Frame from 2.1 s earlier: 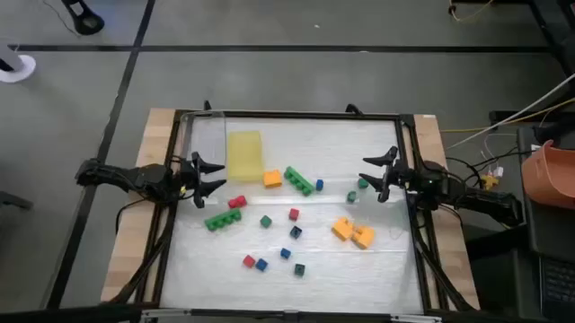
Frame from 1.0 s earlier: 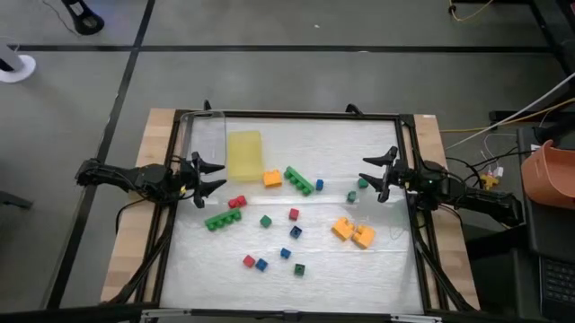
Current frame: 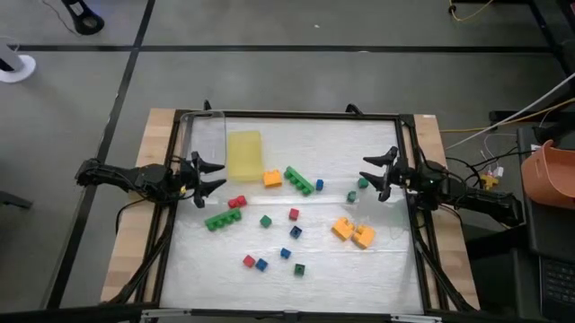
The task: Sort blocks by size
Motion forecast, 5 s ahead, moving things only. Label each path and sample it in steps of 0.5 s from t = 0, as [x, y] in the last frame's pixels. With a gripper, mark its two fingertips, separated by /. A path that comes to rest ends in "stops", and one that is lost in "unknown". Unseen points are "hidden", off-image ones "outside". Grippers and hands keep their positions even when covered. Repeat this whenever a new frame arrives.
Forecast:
small green cube: [363, 183] [363, 183] [363, 183] [363, 183] hidden hidden [302, 165] [266, 159] [261, 160] [255, 161] [254, 161]
robot's right gripper: [359, 173]/[363, 159] [362, 172]/[364, 158] [363, 172]/[366, 158] [363, 187]/[363, 174] [363, 190]/[362, 178] [356, 185]/[355, 179] [298, 169]/[298, 162] [262, 162]/[262, 154] [247, 162]/[247, 154] [248, 164]/[248, 150] [263, 152]/[265, 138]

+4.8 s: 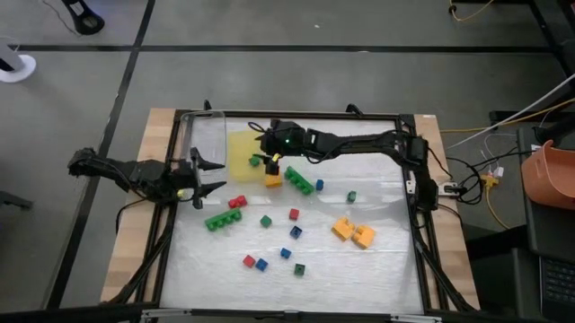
long green brick: [223, 219] [223, 219] [223, 219] [223, 219] [224, 221] [230, 229] [251, 212] [260, 178] [217, 141] [212, 147] [213, 152]
robot's left gripper: [226, 169]/[228, 183] [234, 189]/[235, 202] [221, 211]/[224, 223] [218, 213]/[222, 225] [216, 222]/[219, 230] [218, 232]/[220, 239] [247, 212]/[248, 221] [254, 177]/[257, 185] [203, 147]/[210, 153] [196, 151]/[205, 157] [194, 150]/[205, 157]
robot's right gripper: [254, 153]/[256, 138] [281, 157]/[281, 142] [293, 169]/[291, 154] [293, 190]/[289, 175] [295, 209]/[289, 194] [313, 215]/[305, 201] [315, 206]/[309, 192] [315, 206]/[310, 191] [304, 194]/[305, 179] [301, 184]/[305, 171] [299, 186]/[304, 174]

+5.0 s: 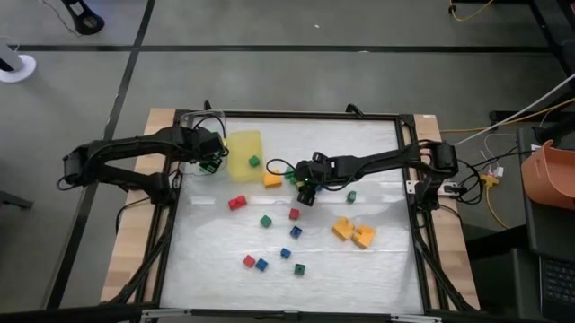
long green brick: [299, 181] [293, 176] [286, 171] [274, 163] [240, 148] [219, 138] [216, 133] hidden hidden [199, 149] [199, 149]
robot's left gripper: [194, 150]/[205, 157] [199, 154]/[208, 161] [212, 156]/[220, 164] [219, 161]/[224, 167] [224, 174]/[227, 181] [228, 185]/[230, 192] [229, 186]/[230, 194] [229, 186]/[230, 194] [229, 186]/[230, 194] [237, 193]/[238, 201] [241, 206]/[243, 214]
robot's right gripper: [299, 186]/[304, 174] [298, 186]/[304, 174] [298, 182]/[301, 174] [275, 168]/[278, 159] [235, 154]/[239, 144] [213, 143]/[216, 133] [213, 138]/[217, 129] [213, 141]/[219, 129] [222, 140]/[229, 126] [263, 134]/[268, 119] [295, 157]/[297, 141]

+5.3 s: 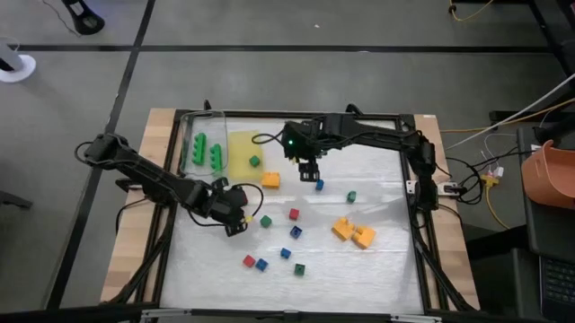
red brick: hidden hidden hidden hidden [244, 205] [244, 194] [235, 181] [223, 169] [211, 157] hidden hidden
robot's left gripper: [240, 202]/[243, 209] [238, 199]/[241, 206] [236, 199]/[239, 205] [237, 202]/[240, 208] [241, 205]/[243, 210] [248, 196]/[250, 201] [213, 157]/[217, 161] [199, 148]/[208, 153] [199, 151]/[209, 156] [200, 151]/[209, 157] [204, 146]/[212, 153]
robot's right gripper: [303, 166]/[304, 149] [315, 177]/[314, 160] [318, 195]/[316, 178] [311, 213]/[308, 198] [300, 213]/[298, 197] [283, 201]/[284, 185] [273, 188]/[275, 174] [270, 188]/[272, 173] [271, 186]/[273, 176] [271, 189]/[273, 179] [275, 191]/[275, 183]

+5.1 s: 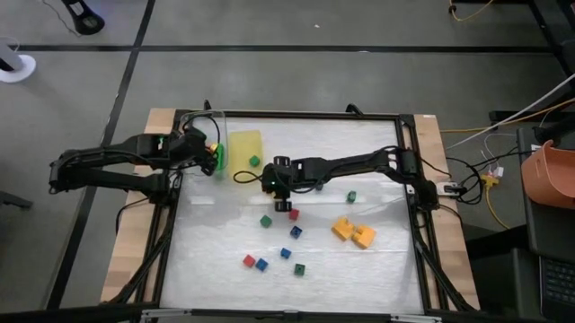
orange brick: hidden hidden hidden hidden [273, 179] hidden hidden hidden hidden [231, 140] [228, 139]
robot's left gripper: [204, 145]/[213, 152] [207, 150]/[215, 156] [214, 155]/[221, 164] [215, 157]/[221, 166] [215, 157]/[221, 166] [214, 157]/[221, 166] [212, 155]/[218, 163] [211, 165]/[215, 174] [217, 176]/[218, 186] [221, 179]/[220, 191] [223, 180]/[222, 192]
robot's right gripper: [272, 191]/[272, 184] [278, 192]/[278, 185] [276, 197]/[277, 184] [278, 194]/[279, 181] [279, 183]/[280, 174] [280, 178]/[280, 178] [283, 179]/[283, 178] [259, 178]/[259, 178] [238, 147]/[238, 146] [230, 137]/[230, 136] [228, 139]/[228, 139]

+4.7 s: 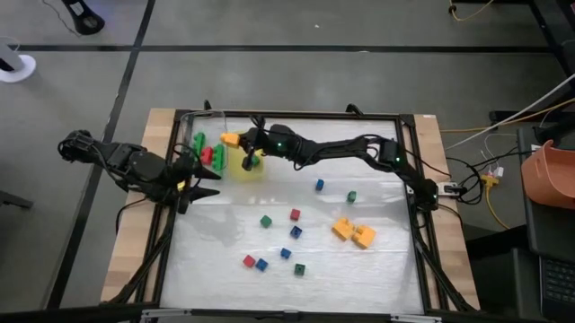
orange brick: [231, 140] [226, 139] [213, 139] [213, 141] [215, 144] [214, 150] [214, 149] [216, 152] [215, 159] hidden [212, 161]
robot's left gripper: [222, 180]/[220, 191] [224, 180]/[223, 192] [226, 177]/[224, 190] [226, 178]/[224, 190] [225, 178]/[224, 190] [224, 165]/[227, 176] [221, 145]/[229, 154] [201, 140]/[210, 147] [202, 142]/[212, 149] [228, 168]/[233, 179] [259, 204]/[259, 217]
robot's right gripper: [230, 138]/[230, 137] [223, 136]/[223, 136] [214, 138]/[214, 137] [215, 144]/[216, 140] [219, 142]/[224, 135] [218, 148]/[222, 141] [218, 148]/[222, 141] [216, 152]/[220, 145] [218, 146]/[221, 138] [264, 141]/[265, 132] [302, 142]/[304, 132]

